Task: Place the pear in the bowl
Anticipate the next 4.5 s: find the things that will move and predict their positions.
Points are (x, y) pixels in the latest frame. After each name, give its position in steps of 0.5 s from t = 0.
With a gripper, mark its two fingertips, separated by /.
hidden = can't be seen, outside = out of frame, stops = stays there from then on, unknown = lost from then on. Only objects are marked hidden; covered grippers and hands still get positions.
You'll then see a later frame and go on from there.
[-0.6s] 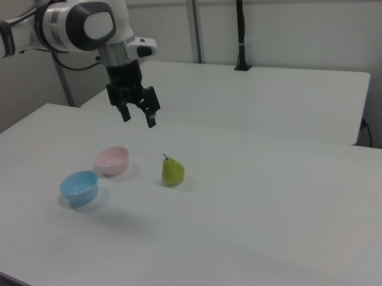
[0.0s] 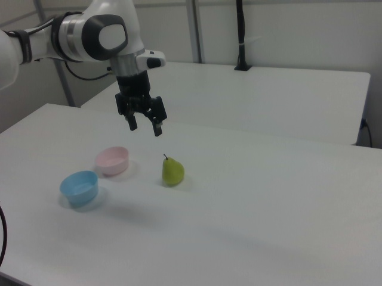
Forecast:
green pear: (173, 172) (173, 172) (173, 172) (161, 160) (146, 145) (131, 129) (122, 141) (113, 153) (110, 156) (110, 156)
gripper: (159, 135)/(136, 130) (173, 144)/(151, 140) (177, 169)/(156, 165) (180, 171)/(162, 169) (183, 158)/(169, 156) (142, 129)/(128, 128) (113, 143)/(100, 143) (117, 154)/(101, 153) (122, 129)/(100, 127) (152, 128)/(130, 123)

